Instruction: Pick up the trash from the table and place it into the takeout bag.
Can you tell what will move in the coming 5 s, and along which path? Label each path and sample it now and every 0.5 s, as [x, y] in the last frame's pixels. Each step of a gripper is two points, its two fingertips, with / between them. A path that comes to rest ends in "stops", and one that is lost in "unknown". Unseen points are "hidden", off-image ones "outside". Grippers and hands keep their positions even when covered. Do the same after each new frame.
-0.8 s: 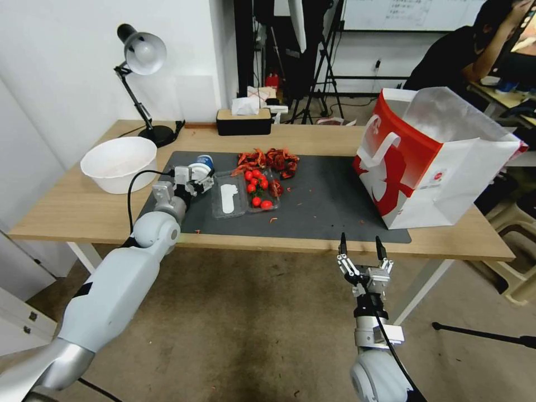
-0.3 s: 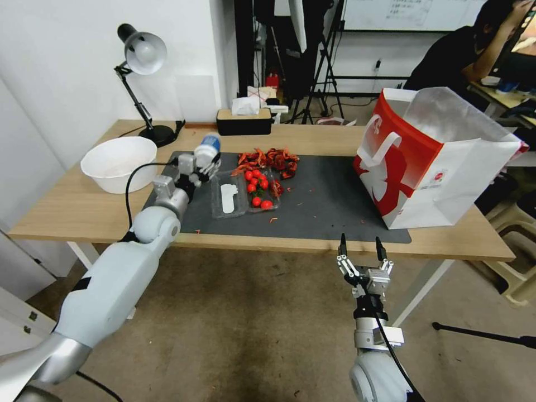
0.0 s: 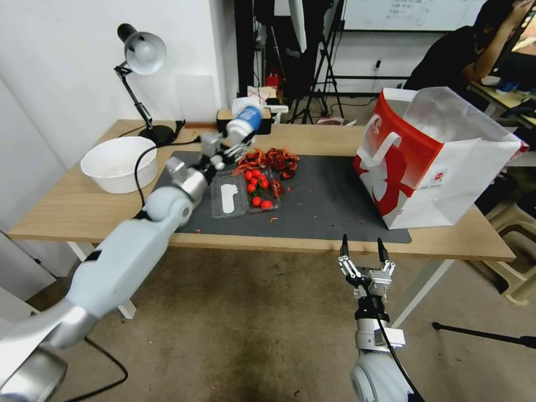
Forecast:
blue and white paper cup: [245, 124] [335, 95] [408, 76] [445, 89] [440, 99] hidden hidden hidden hidden hidden hidden
robot's left gripper: [196, 162]/[214, 163] [263, 109]/[279, 119] [393, 76]/[412, 93] [445, 90]/[465, 109] [422, 83]/[452, 112] [351, 66]/[382, 87] [277, 88]/[305, 103] [229, 127]/[257, 138] [198, 152]/[230, 161] [178, 184]/[213, 191] [161, 212]/[197, 216]

